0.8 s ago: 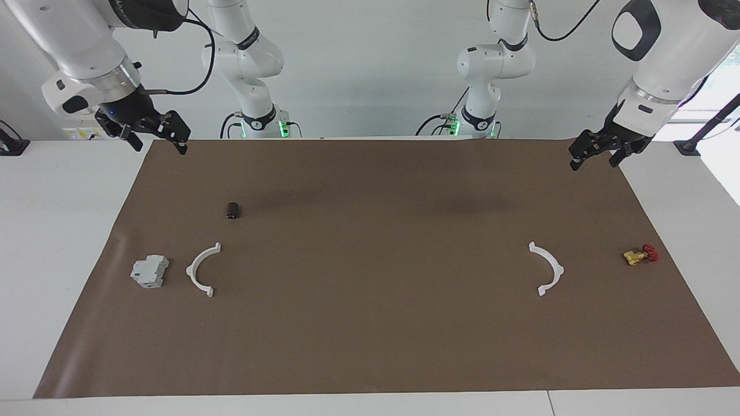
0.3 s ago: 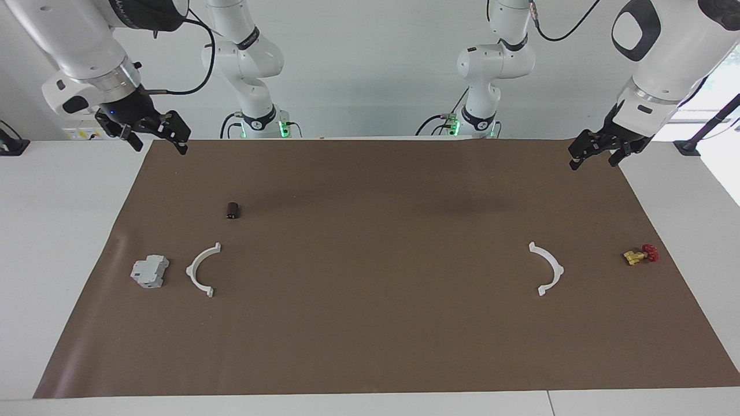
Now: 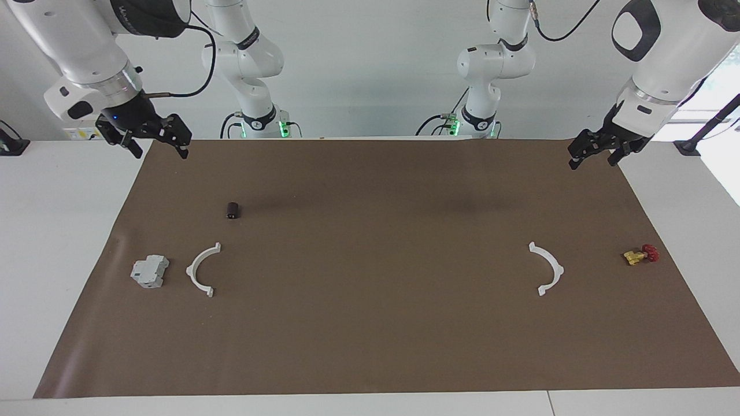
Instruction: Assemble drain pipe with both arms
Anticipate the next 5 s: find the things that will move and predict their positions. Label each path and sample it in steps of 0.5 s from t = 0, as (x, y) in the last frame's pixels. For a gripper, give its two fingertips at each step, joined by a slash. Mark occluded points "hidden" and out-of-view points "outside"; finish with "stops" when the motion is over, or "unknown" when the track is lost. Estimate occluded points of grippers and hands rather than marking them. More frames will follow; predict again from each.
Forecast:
white half-ring pipe clamp: (202, 269) (202, 269) (202, 269) (202, 269) (202, 269) (203, 267) (256, 256) (313, 247) (373, 248) stops
white half-ring pipe clamp: (548, 268) (548, 268) (548, 268) (548, 268) (548, 268) (548, 273) (554, 264) (552, 257) (507, 256) (457, 253) (425, 253)
robot's left gripper: (576, 166)/(612, 162) (576, 177)/(612, 173) (561, 222)/(595, 220) (547, 264)/(579, 263) (548, 270)/(579, 270) (558, 274)/(569, 274) (567, 273)/(574, 273) (571, 259)/(579, 259) (516, 260)/(524, 261) (464, 255)/(471, 256) (431, 256)/(439, 256)
robot's right gripper: (141, 155)/(183, 156) (162, 221)/(201, 219) (169, 272)/(203, 267) (178, 277)/(206, 271) (180, 276)/(205, 271) (189, 274)/(197, 273) (192, 269)/(200, 267) (310, 247)/(318, 247) (359, 253)/(366, 253) stops

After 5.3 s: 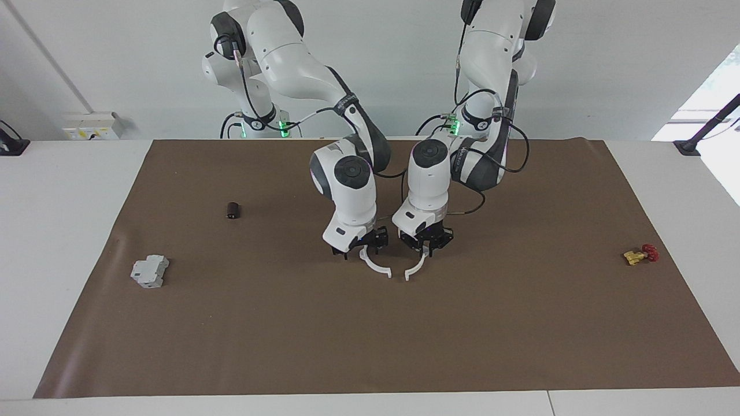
white half-ring pipe clamp: (413, 253) (405, 253) (400, 253) stops
robot's left gripper: (422, 256)/(429, 256) (414, 257)/(421, 257) (410, 255)/(417, 255) (406, 254)/(413, 254) (406, 254)/(413, 254) (405, 253)/(412, 253) (404, 253)/(412, 253) (395, 253)/(420, 251) (434, 240)/(466, 234) (496, 229)/(529, 222) (569, 195)/(601, 190)
robot's right gripper: (347, 258)/(374, 253) (295, 231)/(331, 227) (209, 173)/(249, 175) (174, 146)/(216, 148) (165, 143)/(207, 146) (158, 139)/(201, 142) stops

